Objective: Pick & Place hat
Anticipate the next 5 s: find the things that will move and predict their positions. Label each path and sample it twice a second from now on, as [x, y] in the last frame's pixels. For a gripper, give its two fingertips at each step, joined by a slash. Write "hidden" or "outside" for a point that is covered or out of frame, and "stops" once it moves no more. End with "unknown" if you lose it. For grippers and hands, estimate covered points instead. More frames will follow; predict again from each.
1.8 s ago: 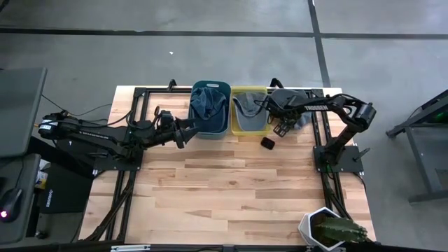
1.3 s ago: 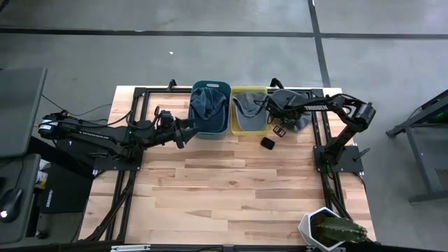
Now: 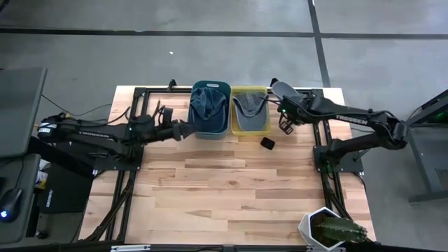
grey baseball cap: [287, 97] [268, 87] [261, 97] [254, 106] [246, 110] [240, 110] stops
robot's left gripper: [199, 124]/[201, 127] [209, 120]/[212, 114] [226, 103]/[229, 95] [233, 108]/[237, 100] [233, 110]/[238, 103] [234, 115]/[239, 108] [234, 116]/[238, 109] [235, 115]/[236, 112] stops
robot's right gripper: [293, 115]/[293, 115] [285, 104]/[285, 104] [281, 109]/[281, 109] [279, 112]/[279, 112] [264, 115]/[264, 114] [258, 110]/[258, 109] [257, 105]/[257, 105] [257, 103]/[257, 102] [257, 102]/[257, 102] [260, 100]/[260, 100] [258, 104]/[257, 99]

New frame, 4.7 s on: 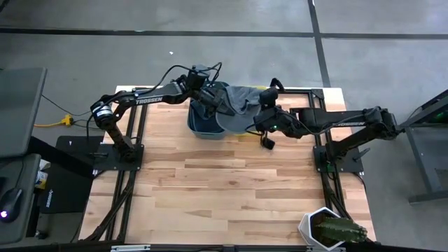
grey baseball cap: [240, 109] [242, 107] [243, 106] [245, 100] [247, 90] [248, 78] [249, 81] [250, 84] [251, 86] [252, 88] [251, 97]
robot's left gripper: [234, 115]/[234, 115] [234, 115]/[234, 115] [236, 111]/[236, 111] [238, 106]/[238, 106] [240, 96]/[240, 96] [240, 85]/[240, 85] [241, 86]/[241, 86] [242, 89]/[242, 89] [242, 93]/[242, 93] [237, 88]/[237, 92] [216, 76]/[214, 76]
robot's right gripper: [259, 101]/[259, 100] [259, 105]/[258, 97] [270, 105]/[269, 96] [282, 104]/[286, 94] [276, 109]/[284, 104] [257, 96]/[262, 97] [258, 89]/[262, 91] [252, 81]/[255, 84] [253, 81]/[253, 81] [256, 85]/[256, 85] [260, 87]/[260, 87]

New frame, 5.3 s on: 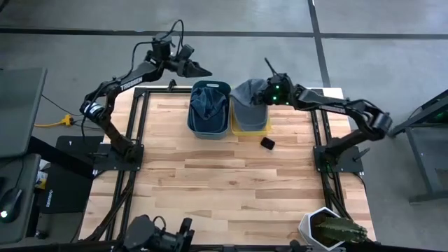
robot's left gripper: [211, 74]/[208, 75] [206, 84]/[205, 88] [208, 89]/[208, 95] [208, 88]/[208, 93] [207, 88]/[208, 93] [208, 88]/[208, 93] [205, 88]/[206, 93] [192, 86]/[195, 93] [181, 98]/[183, 103] [170, 110]/[171, 113] [178, 121]/[180, 126]
robot's right gripper: [255, 95]/[255, 95] [252, 102]/[252, 102] [254, 106]/[255, 106] [253, 107]/[255, 107] [250, 108]/[257, 107] [256, 105]/[262, 105] [263, 102]/[270, 101] [268, 97]/[274, 95] [275, 101]/[280, 98] [270, 119]/[275, 114] [270, 127]/[274, 122]

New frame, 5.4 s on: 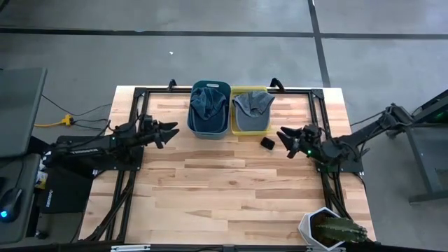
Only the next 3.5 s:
robot's left gripper: [177, 124]/[180, 130] [175, 123]/[177, 128] [175, 123]/[177, 128] [173, 121]/[176, 127] [173, 122]/[176, 128] [177, 133]/[177, 142] [178, 138]/[177, 148] [178, 138]/[177, 148]
robot's right gripper: [276, 132]/[279, 128] [282, 131]/[285, 128] [282, 128]/[284, 124] [288, 127]/[289, 124] [284, 139]/[285, 133] [282, 143]/[284, 136] [283, 154]/[282, 147] [283, 154]/[282, 147]

